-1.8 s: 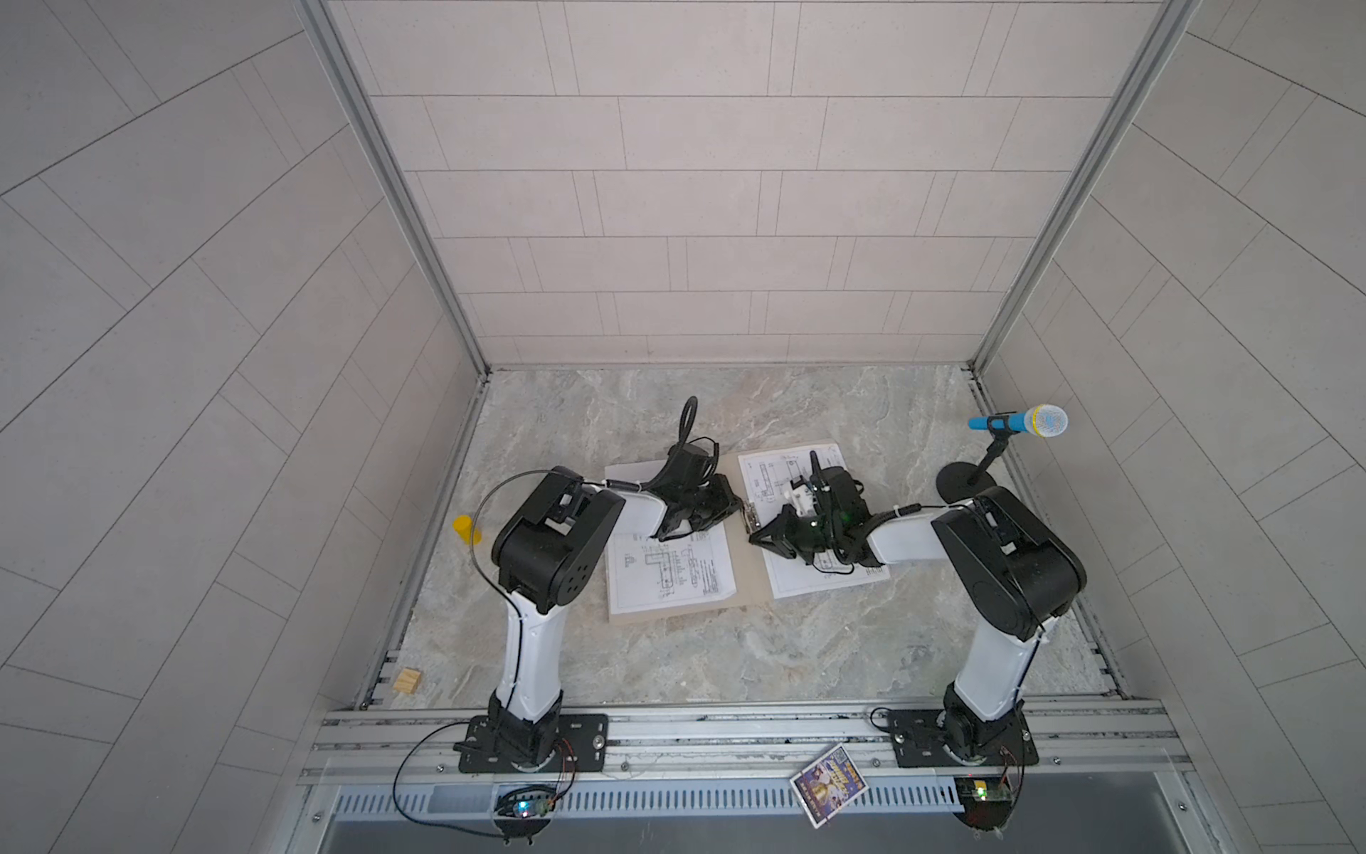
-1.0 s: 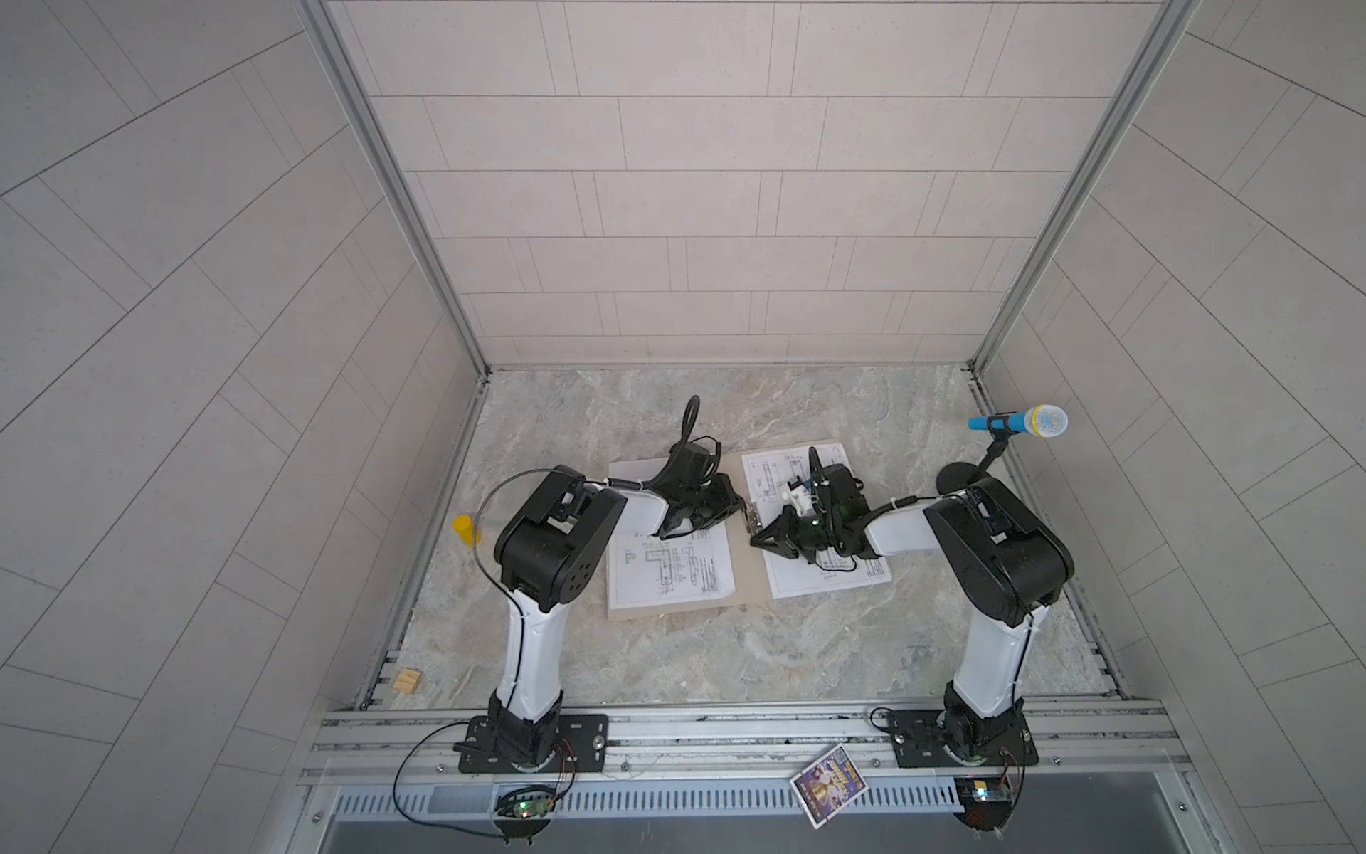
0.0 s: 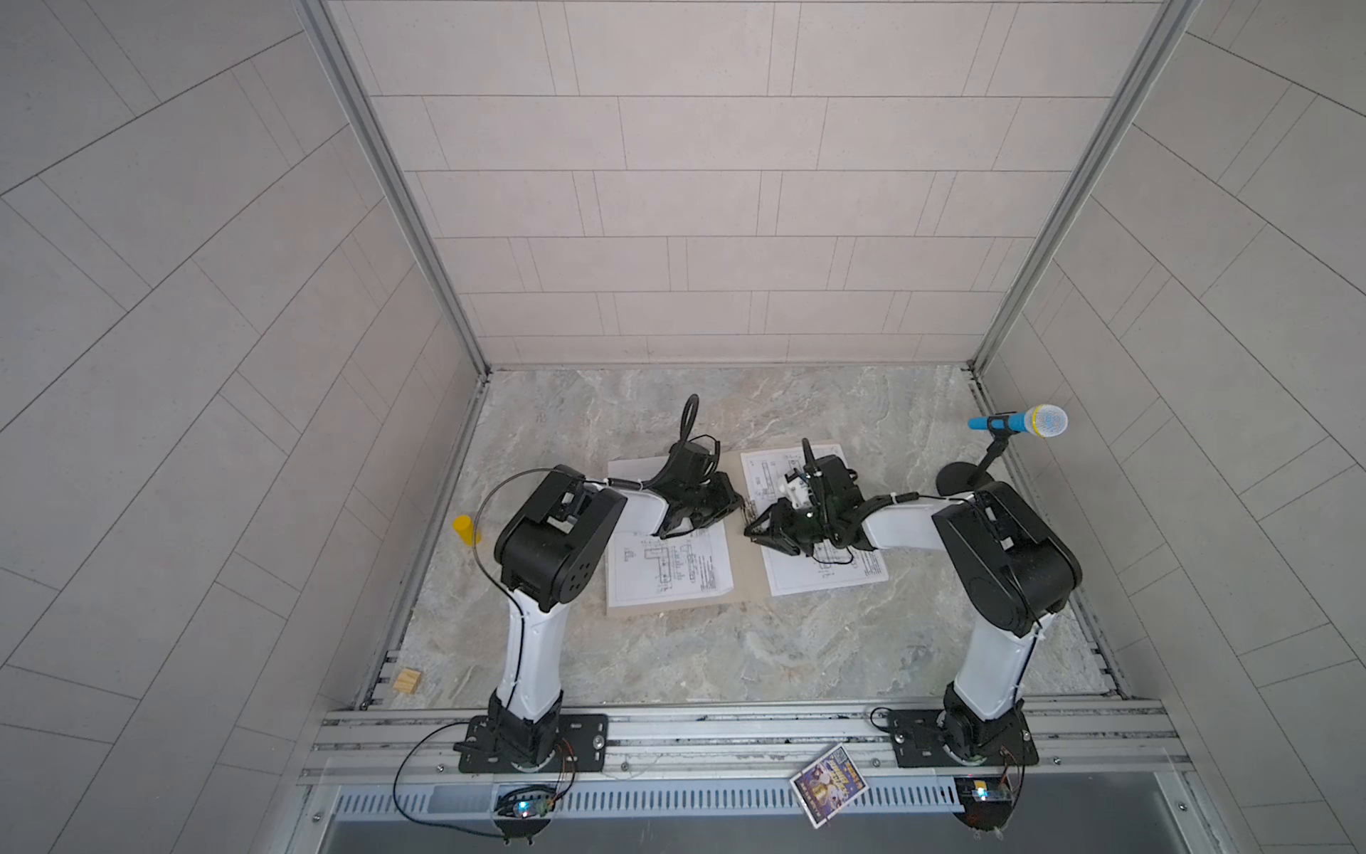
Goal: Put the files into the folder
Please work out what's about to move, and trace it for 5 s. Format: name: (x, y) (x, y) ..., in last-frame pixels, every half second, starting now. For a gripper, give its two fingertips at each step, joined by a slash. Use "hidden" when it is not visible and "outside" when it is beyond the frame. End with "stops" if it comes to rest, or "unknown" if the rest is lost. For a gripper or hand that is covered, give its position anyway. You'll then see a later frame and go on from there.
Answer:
left gripper: (743, 504)/(738, 497) (744, 504)/(740, 497) (745, 504)/(741, 497) (756, 491)/(736, 472) (700, 495)/(684, 473) (645, 521)/(629, 493) (623, 538)/(607, 509) (630, 535)/(613, 508) (638, 532)/(619, 506) (644, 524)/(621, 502) (645, 499)/(617, 484)
right gripper: (747, 540)/(745, 529) (758, 535)/(753, 525) (762, 515)/(756, 506) (813, 508)/(805, 497) (851, 521)/(841, 508) (869, 533)/(857, 518) (866, 535)/(852, 519) stops

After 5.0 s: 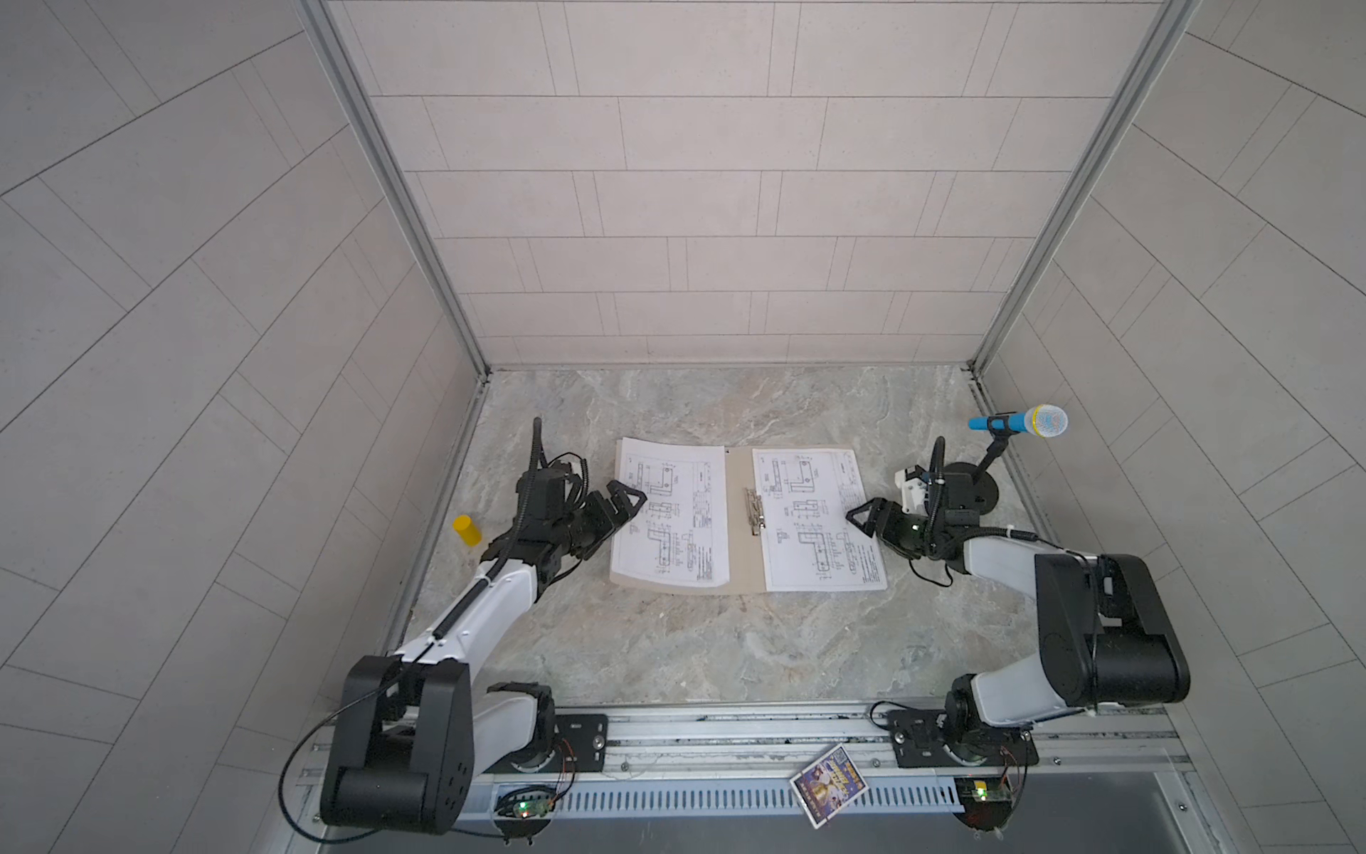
beige folder: (747, 519) (751, 514) (758, 509) (782, 506) (799, 506) (806, 508) stops
white printed sheet: (670, 512) (676, 499) (686, 485) (706, 474) hidden hidden hidden hidden hidden hidden hidden
left gripper: (645, 497)/(617, 483) (661, 483)/(629, 471) (683, 468)/(645, 458) (745, 476)/(708, 462) (820, 508)/(792, 489) (835, 507)/(807, 487) (792, 496)/(763, 478) (730, 493)/(706, 477) (687, 495)/(666, 478) (648, 503)/(626, 482) (634, 483)/(545, 491)
right gripper: (860, 529)/(845, 515) (860, 529)/(845, 515) (860, 529)/(845, 515) (861, 530)/(847, 515) (863, 533)/(854, 515) (876, 533)/(867, 516) (889, 532)/(878, 516) (894, 530)/(885, 510) (892, 528)/(889, 501) (885, 526)/(890, 492) (877, 513)/(883, 481)

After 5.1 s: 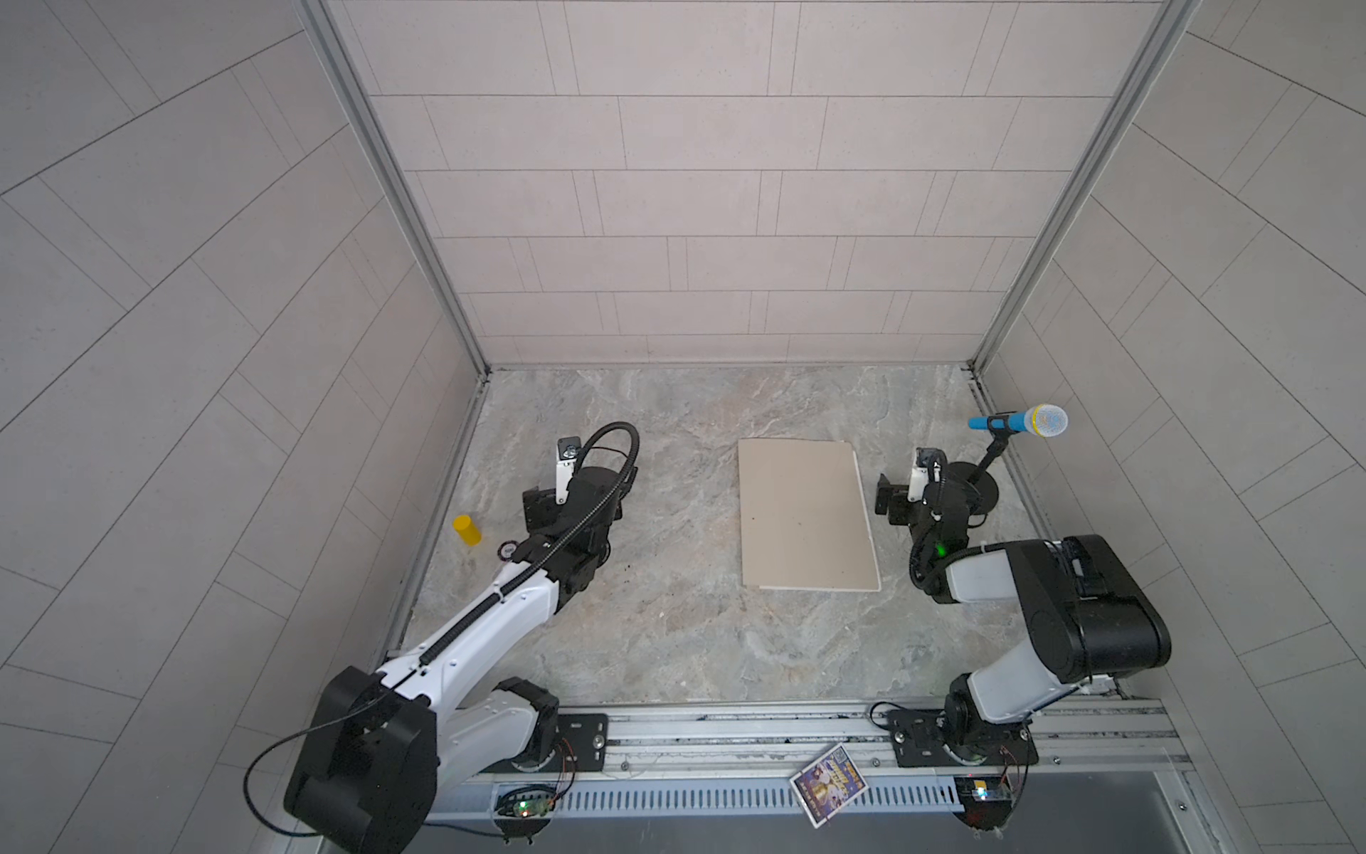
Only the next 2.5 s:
left gripper: (632, 478)/(527, 493) (591, 493)/(502, 506) (608, 487)/(514, 500) (591, 478)/(502, 500) stops

